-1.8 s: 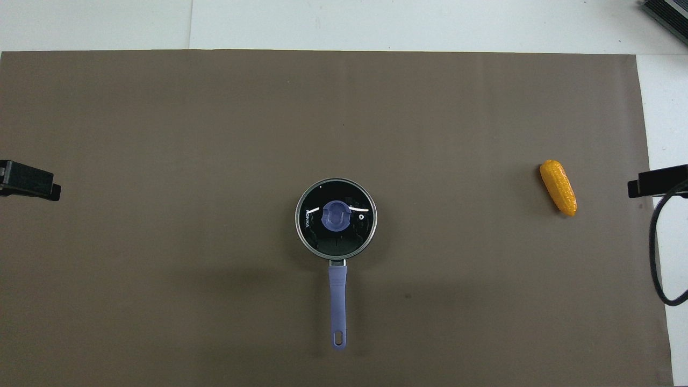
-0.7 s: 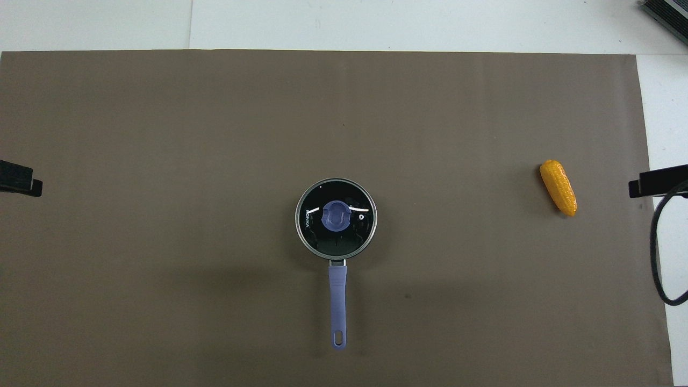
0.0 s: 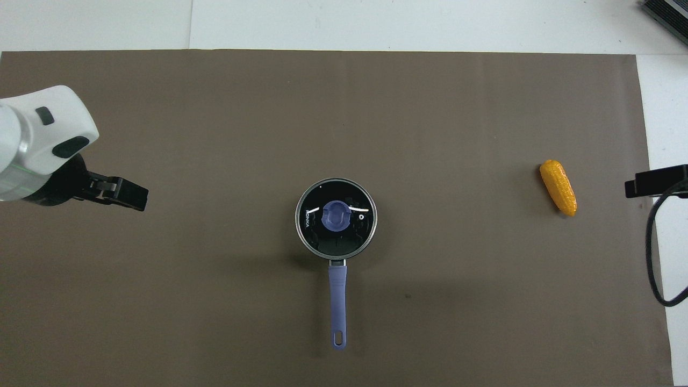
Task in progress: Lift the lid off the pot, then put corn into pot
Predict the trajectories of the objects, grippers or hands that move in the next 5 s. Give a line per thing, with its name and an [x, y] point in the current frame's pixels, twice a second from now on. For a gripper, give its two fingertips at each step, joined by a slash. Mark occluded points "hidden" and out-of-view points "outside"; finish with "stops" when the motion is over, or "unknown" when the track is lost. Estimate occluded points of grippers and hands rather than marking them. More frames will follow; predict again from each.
glass lid with blue knob: [337, 218] [337, 218] [337, 218] [337, 218] [337, 218] [337, 218] [336, 216] [328, 208] [294, 190] [201, 171] [104, 166]
yellow corn cob: [558, 187] [558, 187] [558, 187] [558, 187] [558, 187] [558, 187] [558, 187] [565, 181] [580, 169] [506, 179] [415, 198]
robot's left gripper: [139, 203]/[82, 194] [199, 204]/[149, 191] [267, 203]/[223, 188] [328, 203]/[285, 196] [360, 218]/[317, 214] [358, 216]/[316, 214] [349, 217]/[325, 216] [344, 201]/[319, 201] [303, 184]/[275, 185] [212, 162]/[183, 161] [115, 164]/[86, 160]
robot's right gripper: outside/[632, 190] [665, 175]/[606, 176] [610, 158]/[561, 163] [577, 161]/[537, 170] [576, 169]/[541, 182] [569, 174]/[537, 188] [570, 175]/[542, 188] [564, 172]/[551, 178] [580, 159]/[565, 165] [532, 167]/[514, 171] [423, 193]/[405, 196]

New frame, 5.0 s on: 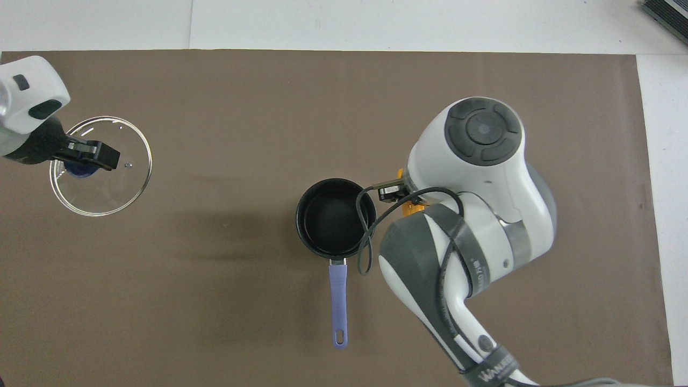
glass lid with blue knob: [101, 167] [85, 181] [93, 202] [117, 241] [135, 256] stops
yellow corn cob: [412, 199] hidden hidden hidden hidden hidden hidden hidden [338, 217] stops
robot's left gripper: [112, 164]/[83, 160] [82, 177]/[53, 172] [101, 200]/[74, 195] [124, 241]/[100, 237] [143, 256]/[121, 252] [145, 254]/[119, 250] [143, 236]/[105, 229] [130, 201]/[85, 197] [103, 178]/[53, 176] [83, 175]/[28, 175] [58, 187]/outside
robot's right gripper: [420, 193]/[402, 196] [364, 196]/[348, 200] [348, 211]/[332, 216] [348, 212]/[333, 217] [347, 214]/[332, 218] [344, 210]/[329, 215] [348, 208]/[328, 215] [357, 204]/[319, 217] [424, 173]/[378, 179] [538, 154]/[485, 149] [621, 165]/[562, 157]

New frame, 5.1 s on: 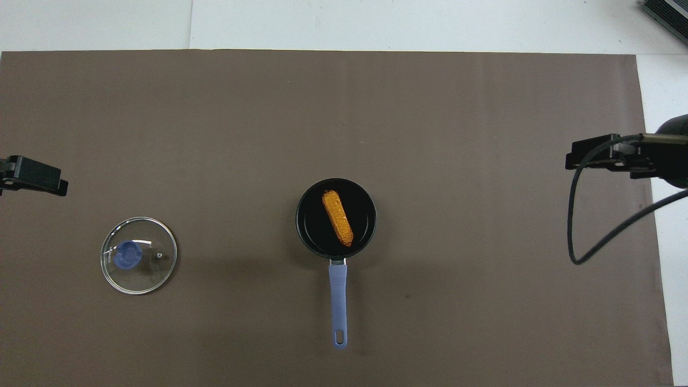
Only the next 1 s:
robot's right gripper: [631, 170]/[570, 162] [677, 185]/[613, 180] outside/[622, 189]

